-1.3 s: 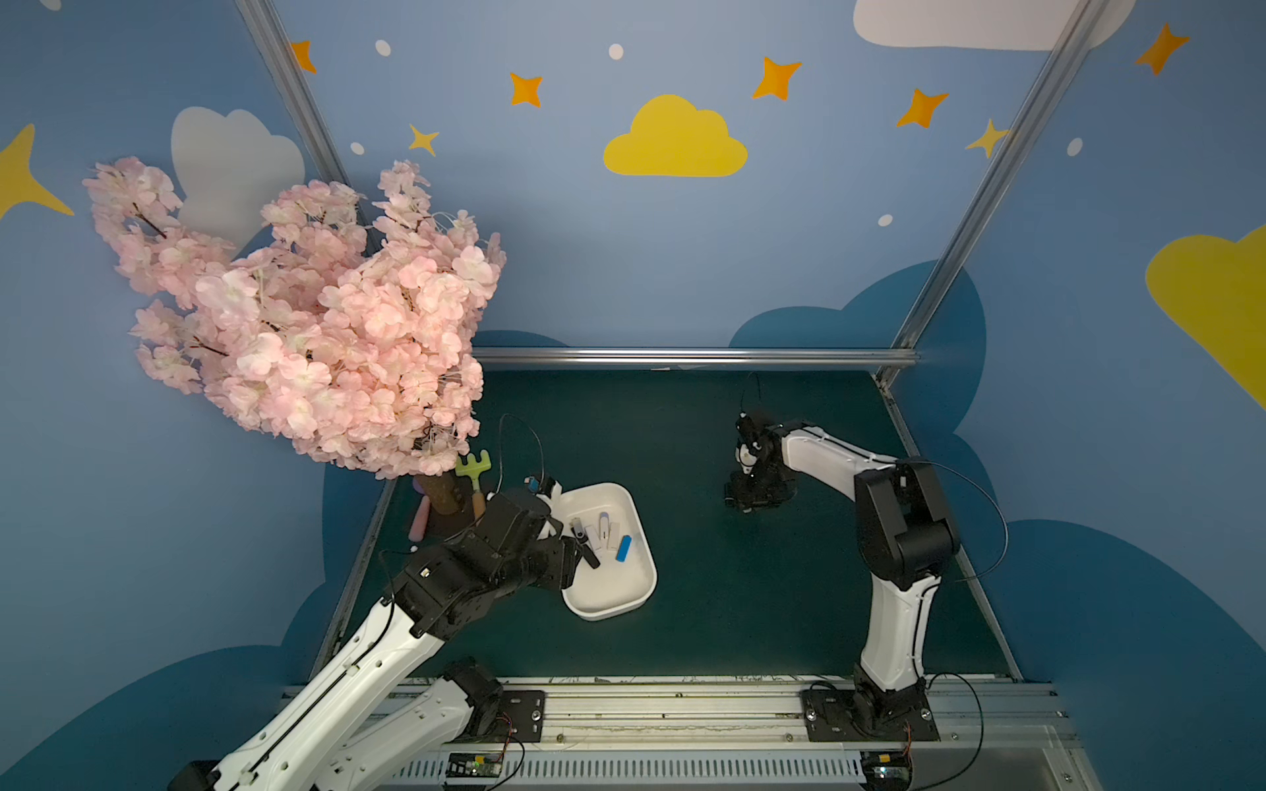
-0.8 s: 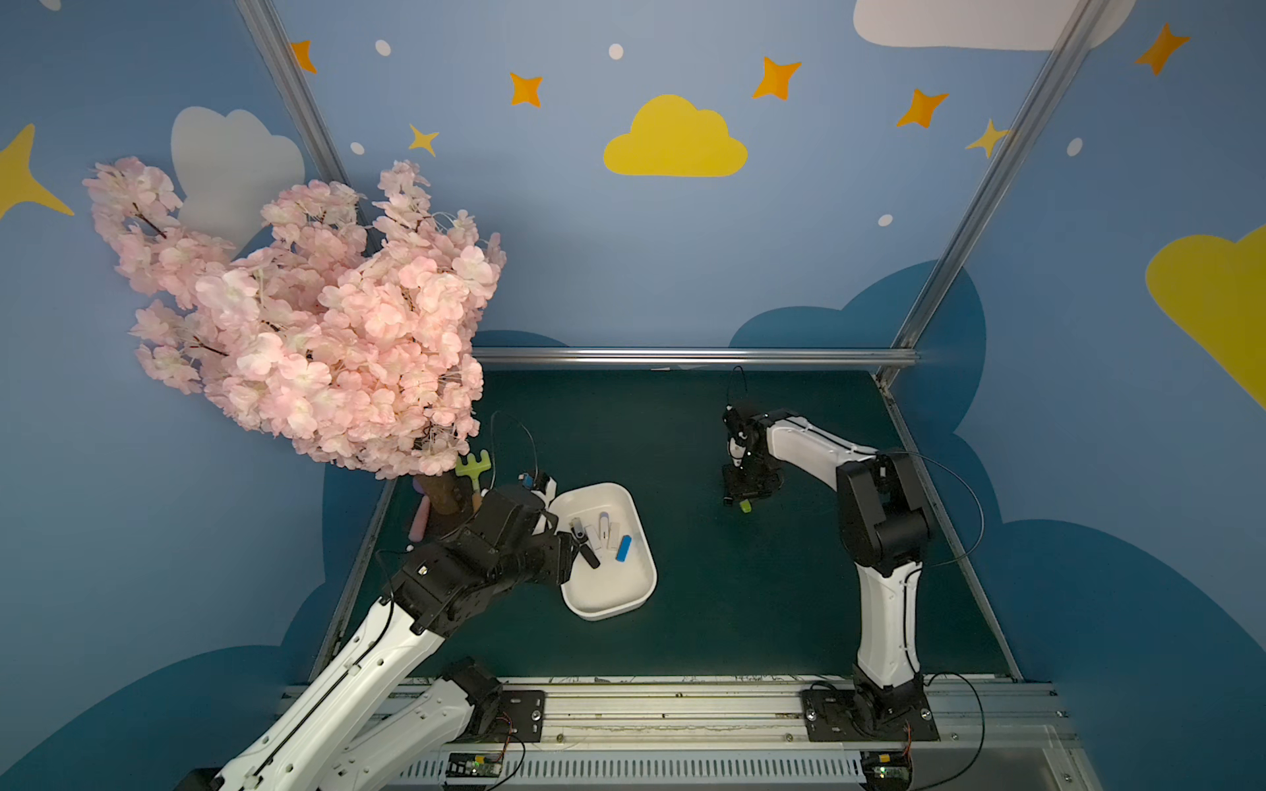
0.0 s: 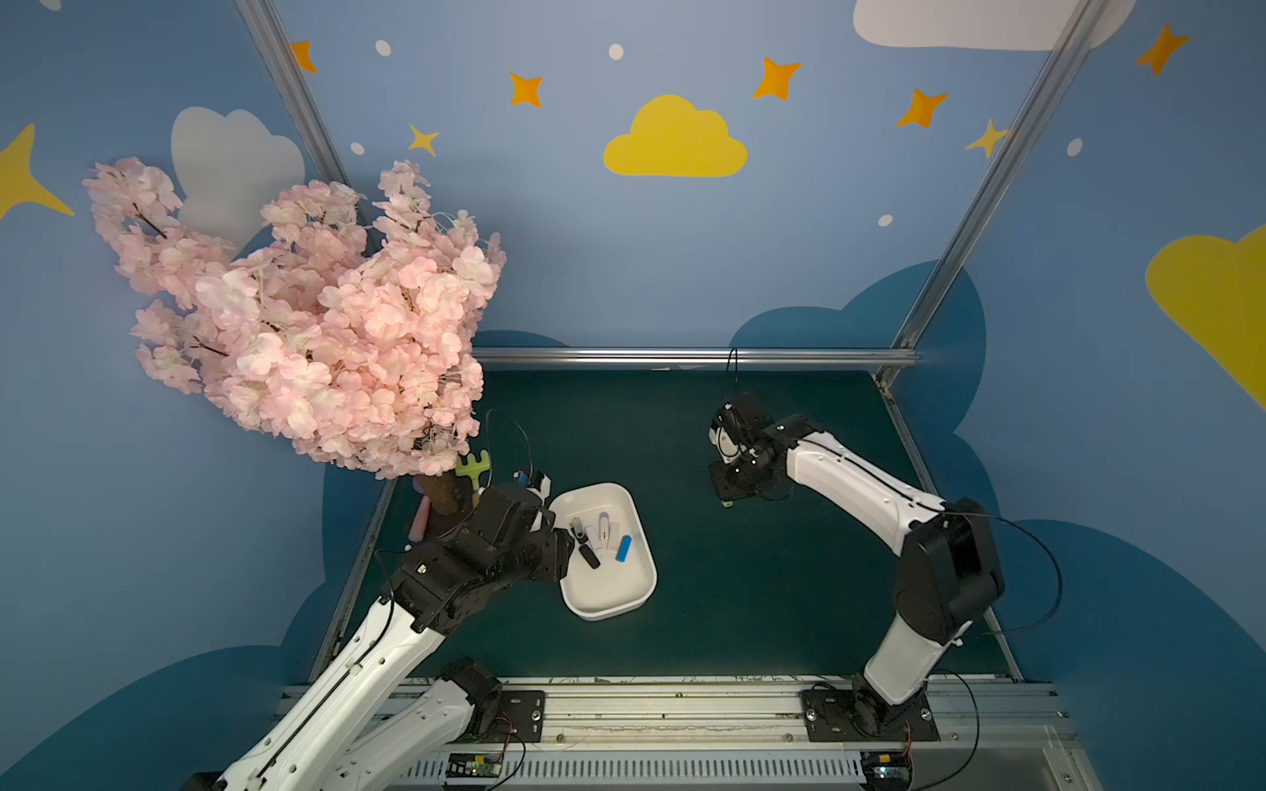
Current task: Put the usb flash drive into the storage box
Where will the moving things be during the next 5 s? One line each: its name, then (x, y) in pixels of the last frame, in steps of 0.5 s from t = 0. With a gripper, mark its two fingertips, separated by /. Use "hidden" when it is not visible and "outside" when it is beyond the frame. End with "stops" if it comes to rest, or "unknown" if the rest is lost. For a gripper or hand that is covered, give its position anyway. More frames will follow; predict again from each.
left gripper: (564, 564)/(570, 542) (561, 564)/(567, 542) (560, 564)/(566, 542) (572, 563)/(577, 541) (664, 532)/(654, 519) (732, 503)/(713, 497) (739, 501)/(719, 494) (741, 504)/(721, 496) (744, 509)/(725, 501) (744, 511)/(726, 505) (712, 524)/(695, 517)
right gripper: (718, 492)/(732, 496) (620, 534)/(633, 540) (605, 547)/(620, 554) (649, 521)/(661, 533) (770, 487)/(771, 504) (808, 498)/(805, 515) stops

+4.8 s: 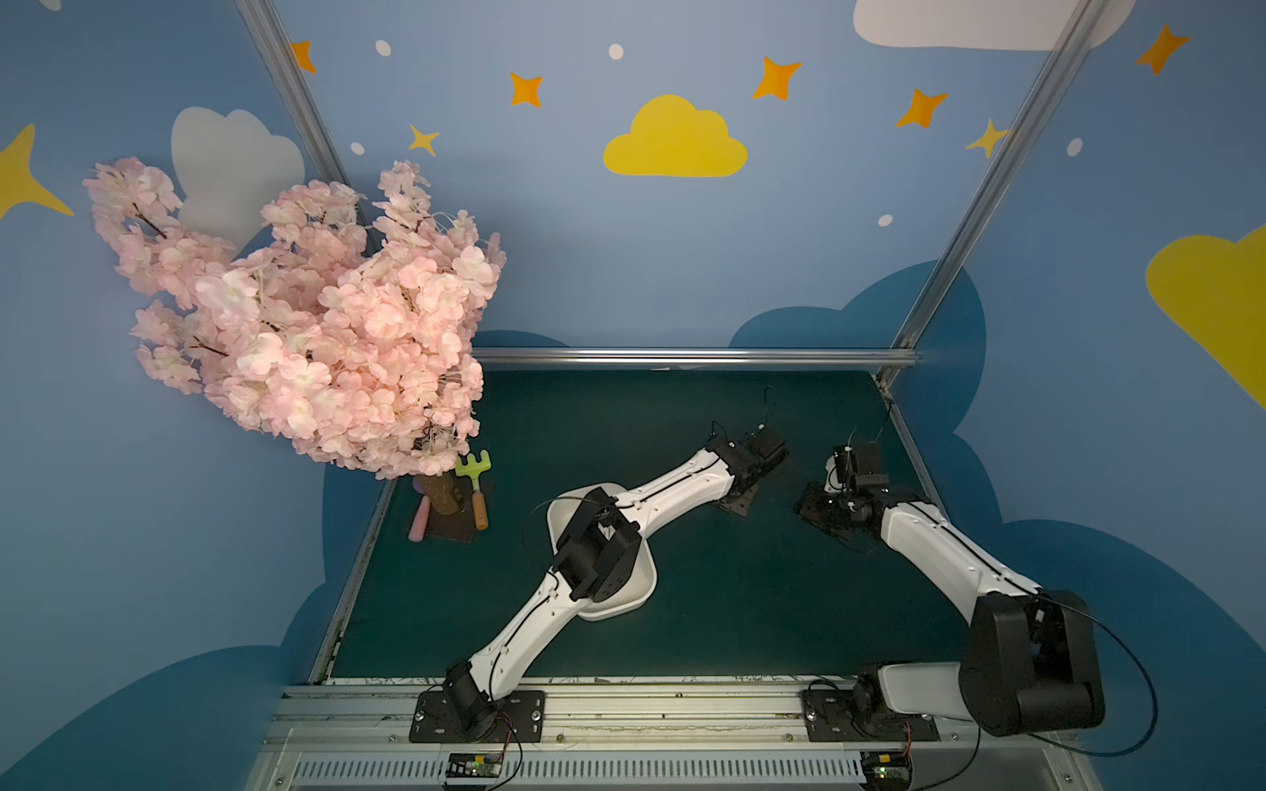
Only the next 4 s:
left gripper: (740, 514)/(722, 506) (670, 539)/(656, 532) (627, 536)/(612, 533) (611, 532)/(592, 531) (609, 528)/(589, 528) (601, 530)/(583, 528) (548, 560)/(548, 538) (535, 537)/(535, 515) (540, 521)/(540, 500)

